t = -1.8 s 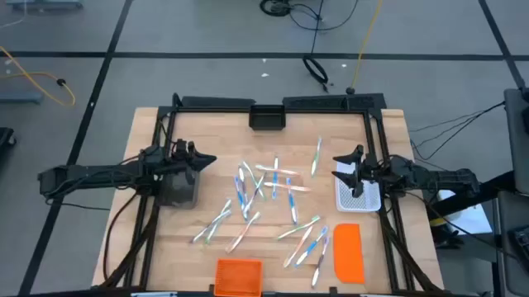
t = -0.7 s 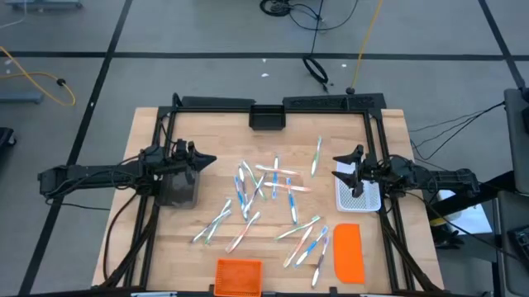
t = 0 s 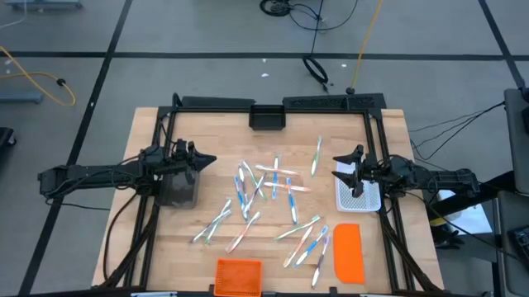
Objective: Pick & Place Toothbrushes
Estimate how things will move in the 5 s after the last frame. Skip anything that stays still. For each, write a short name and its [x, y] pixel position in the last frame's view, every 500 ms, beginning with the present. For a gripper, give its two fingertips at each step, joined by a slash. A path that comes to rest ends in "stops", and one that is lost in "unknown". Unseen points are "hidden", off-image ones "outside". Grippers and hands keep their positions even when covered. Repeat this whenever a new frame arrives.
robot's left gripper: [217, 159]/[217, 159] [217, 159]/[217, 159] [217, 159]/[217, 159] [217, 159]/[217, 159] [217, 159]/[217, 159] [216, 158]/[216, 158] [214, 153]/[213, 153] [213, 151]/[213, 151] stops

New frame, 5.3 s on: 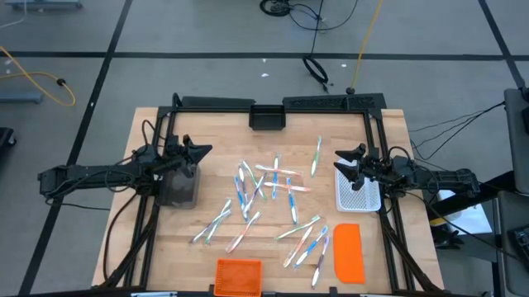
green and white toothbrush: [317, 156] [317, 156] [317, 156] [317, 156] [317, 156] [317, 156] [317, 156] [319, 155] [322, 154] [312, 153] [295, 144]
robot's right gripper: [332, 165]/[334, 155] [332, 165]/[334, 155] [331, 162]/[335, 153] [325, 151]/[332, 145] [318, 150]/[325, 145] [318, 148]/[325, 144] [316, 149]/[324, 145] [314, 152]/[321, 148] [318, 150]/[318, 150] [307, 147]/[307, 147] [291, 138]/[291, 138]

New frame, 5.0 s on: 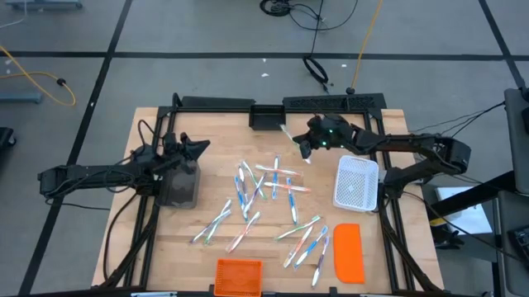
green and white toothbrush: [295, 144] [285, 147] [286, 152] [287, 155] [286, 155] [286, 156] [286, 157] [286, 159] [286, 161] [286, 163] [285, 172]
robot's left gripper: [210, 142]/[210, 142] [216, 144]/[216, 144] [251, 149]/[251, 150] [262, 148]/[262, 155] [271, 148]/[272, 155] [282, 148]/[283, 156] [282, 147]/[283, 154] [282, 150]/[282, 151] [283, 155]/[283, 155] [282, 160]/[282, 160] [282, 166]/[282, 166]
robot's right gripper: [291, 138]/[291, 138] [282, 142]/[282, 142] [284, 149]/[284, 149] [287, 150]/[287, 150] [284, 152]/[284, 152] [284, 152]/[284, 151] [284, 153]/[284, 153] [284, 153]/[284, 153] [284, 155]/[284, 155] [285, 159]/[285, 159] [294, 160]/[294, 160]

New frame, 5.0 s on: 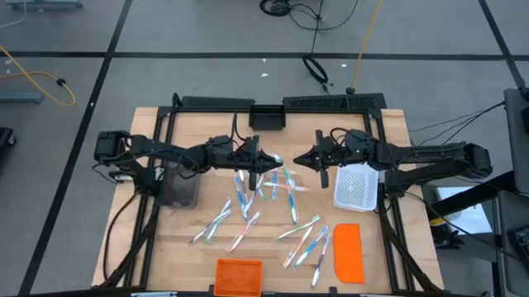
green and white toothbrush: [285, 172] [273, 181] [262, 139] [258, 114] [261, 108] [267, 109] [272, 111] [270, 114] [268, 115] stops
robot's left gripper: [282, 166]/[282, 166] [271, 176]/[271, 176] [262, 128]/[262, 128] [257, 104]/[257, 104] [258, 101]/[258, 101] [267, 102]/[267, 102] [270, 106]/[270, 107] [266, 106]/[269, 109] [260, 103]/[267, 108] [259, 96]/[267, 101] [251, 92]/[260, 97]

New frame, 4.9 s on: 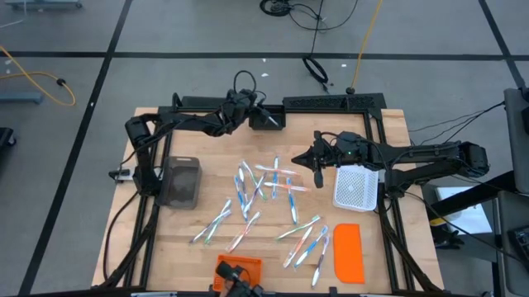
green and white toothbrush: [254, 179] [254, 179] [254, 179] [254, 179] [254, 179] [254, 179] [257, 179] [251, 170] [253, 170] [256, 170] [264, 171]
purple and white toothbrush: [254, 195] [254, 195] [254, 195] [254, 195] [254, 195] [254, 195] [256, 192] [261, 180] [269, 182] [276, 183] [276, 183]
robot's left gripper: [254, 94]/[263, 99] [251, 93]/[259, 99] [250, 121]/[253, 131] [253, 156]/[252, 166] [250, 165]/[248, 175] [252, 168]/[250, 176] [251, 174]/[250, 176] [247, 168]/[247, 168] [249, 162]/[249, 162] [259, 165]/[259, 165] [266, 167]/[266, 167]
robot's right gripper: [292, 160]/[292, 160] [292, 160]/[292, 160] [292, 160]/[292, 160] [292, 161]/[292, 161] [292, 161]/[292, 161] [292, 160]/[292, 160] [292, 160]/[292, 160] [292, 160]/[292, 160] [289, 162]/[289, 162] [278, 167]/[278, 166] [277, 172]/[276, 163]

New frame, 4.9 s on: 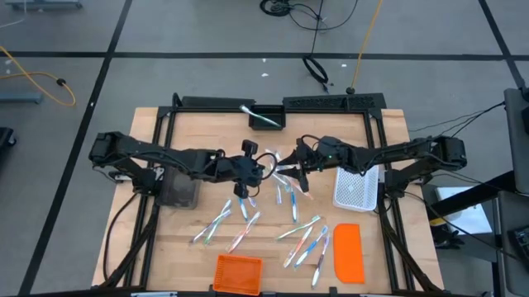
green and white toothbrush: [263, 171] [269, 171] [272, 171] [272, 170] [274, 165] [277, 146] [271, 130] [263, 115] [262, 105] [264, 106] [267, 107]
robot's left gripper: [265, 167]/[265, 167] [273, 167]/[273, 167] [276, 168]/[276, 168] [276, 168]/[276, 168] [273, 152]/[273, 157] [262, 146]/[263, 151] [259, 159]/[260, 164] [256, 167]/[256, 172] stops
robot's right gripper: [277, 171]/[276, 164] [276, 173]/[276, 164] [273, 175]/[273, 167] [271, 171]/[271, 170] [272, 167]/[272, 167] [272, 147]/[272, 146] [264, 123]/[264, 123] [256, 110]/[256, 109] [257, 106]/[257, 105] [258, 104]/[258, 103] [258, 102]/[259, 100]

